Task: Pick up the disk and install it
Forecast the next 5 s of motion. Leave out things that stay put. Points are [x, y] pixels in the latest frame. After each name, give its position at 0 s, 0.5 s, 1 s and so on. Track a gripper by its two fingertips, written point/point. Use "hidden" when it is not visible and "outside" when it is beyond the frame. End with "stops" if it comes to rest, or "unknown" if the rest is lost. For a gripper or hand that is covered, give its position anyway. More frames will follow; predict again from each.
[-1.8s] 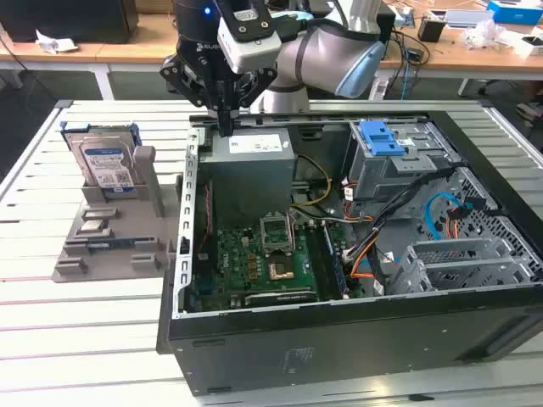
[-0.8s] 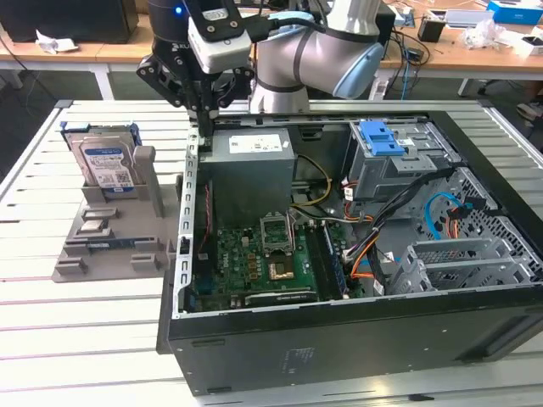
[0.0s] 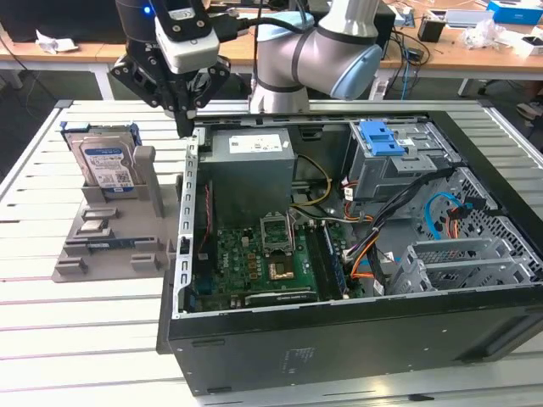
gripper: [191, 135]/[190, 135] [178, 135]/[178, 135] [164, 135]/[164, 135] [155, 135]/[155, 135] [140, 135]/[140, 135] [129, 135]/[129, 135] [120, 136]/[119, 136] [112, 136]/[111, 136] [103, 136]/[103, 136] [94, 136]/[94, 136] [83, 136]/[82, 136]

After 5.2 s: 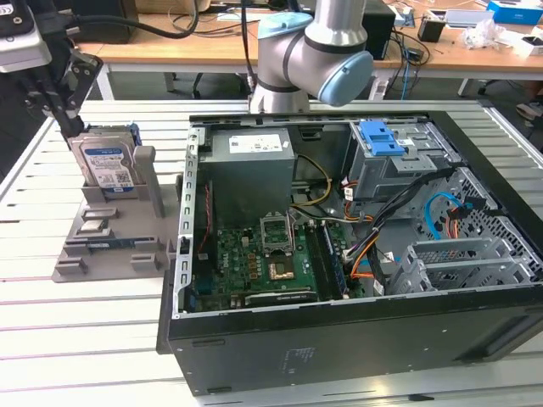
gripper: [78, 135]/[78, 135] [73, 131]/[72, 131] [67, 129]/[66, 129] [60, 129]/[59, 129] [57, 128]/[56, 128] [60, 123]/[59, 123] stops

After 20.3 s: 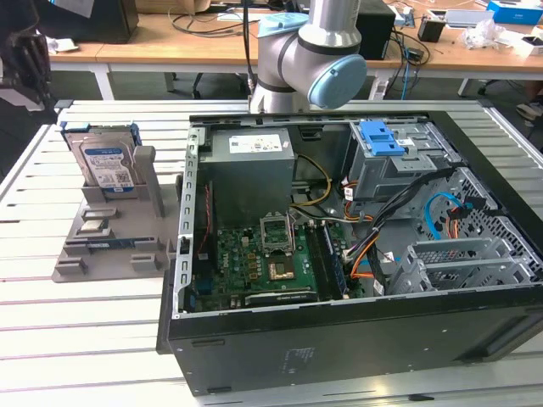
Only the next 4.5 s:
gripper: [50, 124]/[50, 124] [51, 124]/[51, 124] [51, 124]/[51, 124] [51, 124]/[51, 124] [54, 120]/[48, 129] [57, 115]/[45, 132] [61, 113]/[49, 130] [65, 112]/[55, 129] [74, 115]/[65, 131] [81, 118]/[72, 133]

